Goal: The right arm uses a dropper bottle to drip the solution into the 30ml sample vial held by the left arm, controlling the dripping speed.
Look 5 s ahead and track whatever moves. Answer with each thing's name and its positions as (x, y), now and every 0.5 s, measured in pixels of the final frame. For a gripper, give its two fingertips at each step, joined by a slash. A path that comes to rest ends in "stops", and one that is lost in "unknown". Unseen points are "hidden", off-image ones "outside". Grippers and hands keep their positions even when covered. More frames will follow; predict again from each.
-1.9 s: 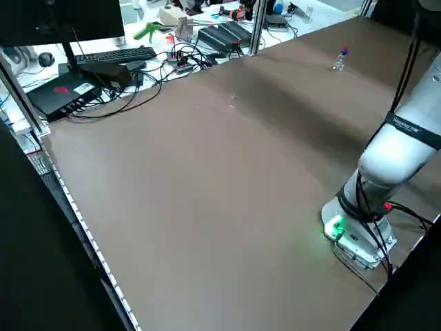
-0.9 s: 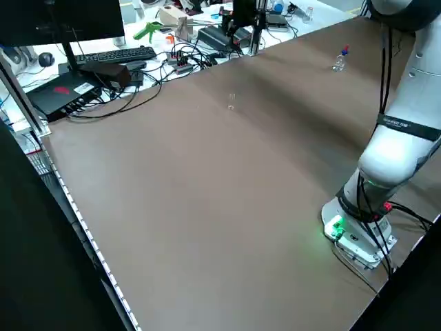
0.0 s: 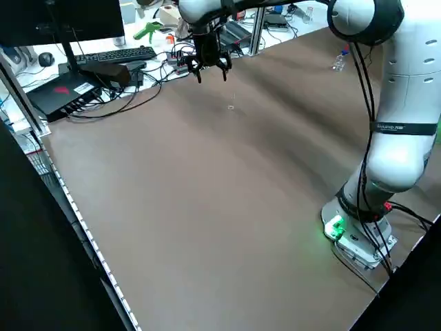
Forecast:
left gripper: (200, 83)/(225, 81) (204, 84)/(226, 85) (210, 85)/(228, 90) (219, 87)/(234, 95) (221, 90)/(235, 99) (222, 92)/(234, 103) (223, 95)/(234, 107) (224, 95)/(234, 106) (226, 95)/(235, 105) stops
right gripper: outside outside outside outside outside outside (346, 32)/(359, 33) (345, 36)/(357, 37) (344, 40)/(355, 40) (343, 43)/(354, 44) (343, 45)/(353, 46)

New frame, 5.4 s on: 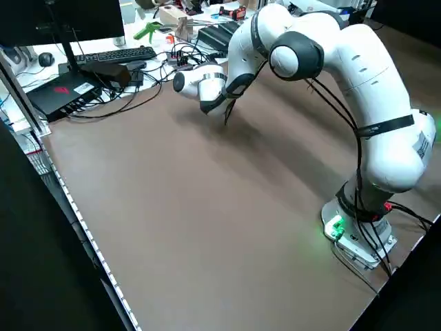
clear glass sample vial: (232, 101) hidden hidden hidden hidden hidden (308, 61) (312, 61) (317, 61) stops
dropper with red bulb: hidden hidden hidden (343, 54) (345, 50) (347, 45) (350, 39) hidden hidden hidden hidden
left gripper: (229, 98)/(234, 103) (231, 92)/(237, 98) (250, 73)/(256, 78) (271, 53)/(277, 57) (283, 51)/(289, 56) (294, 54)/(300, 59) (304, 58)/(310, 62) (309, 58)/(316, 62) (314, 58)/(320, 63) stops
right gripper: (342, 47)/(351, 48) (344, 47)/(349, 48) (344, 47)/(349, 47) (344, 46)/(349, 47) (346, 41)/(351, 42) (349, 35)/(353, 36) (351, 29)/(356, 30) (348, 27)/(353, 28) (344, 26)/(349, 27) (340, 26)/(345, 27) (337, 28)/(341, 29)

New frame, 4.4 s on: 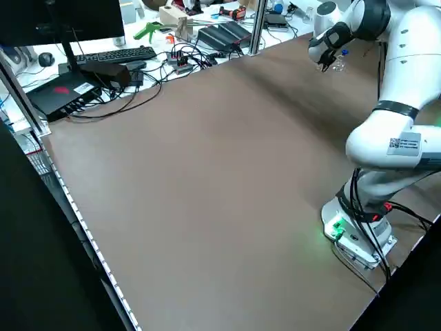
right gripper: (341, 26)/(346, 26) (337, 28)/(342, 29) (334, 30)/(339, 31) (331, 33)/(335, 33) (330, 34)/(335, 34) (330, 35)/(334, 35) (329, 35)/(333, 36) (329, 35)/(333, 36) (329, 35)/(333, 36) (330, 34)/(335, 35) (331, 33)/(336, 33)

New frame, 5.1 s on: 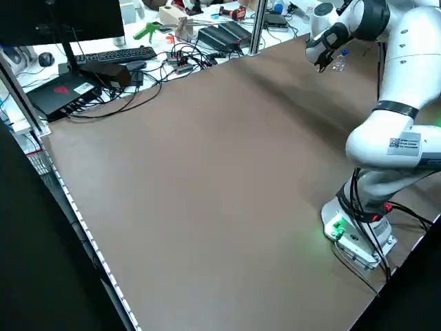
clear glass sample vial: (318, 63) (313, 63) (308, 63) (302, 63) (280, 67) (260, 74) (244, 83) hidden hidden hidden hidden
left gripper: (316, 61)/(322, 65) (310, 60)/(317, 65) (305, 60)/(311, 64) (299, 60)/(305, 64) (277, 65)/(284, 69) (257, 71)/(263, 76) (240, 80)/(247, 85) (235, 83)/(240, 88) (233, 86)/(238, 91) (232, 88)/(238, 93) (231, 89)/(239, 96)
right gripper: (331, 32)/(336, 33) (335, 30)/(339, 30) (338, 27)/(342, 27) (341, 24)/(346, 25) (346, 22)/(351, 23) (351, 21)/(356, 22) (354, 21)/(358, 22) (355, 22)/(359, 23) (354, 24)/(359, 25) stops

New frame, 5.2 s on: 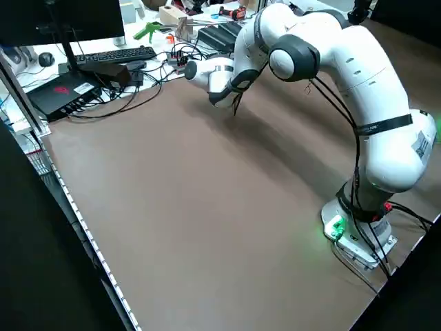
dropper with red bulb: hidden hidden hidden hidden (349, 40) (348, 40) (348, 41) (348, 41) (345, 51) (343, 54) (343, 54)
left gripper: (230, 89)/(239, 97) (225, 88)/(236, 97) (220, 87)/(233, 97) (215, 84)/(235, 82) (232, 69)/(254, 62) (241, 54)/(263, 47) (246, 37)/(267, 33) (250, 21)/(271, 20) (252, 15)/(274, 12) (251, 14)/(273, 10) (247, 16)/(269, 11)

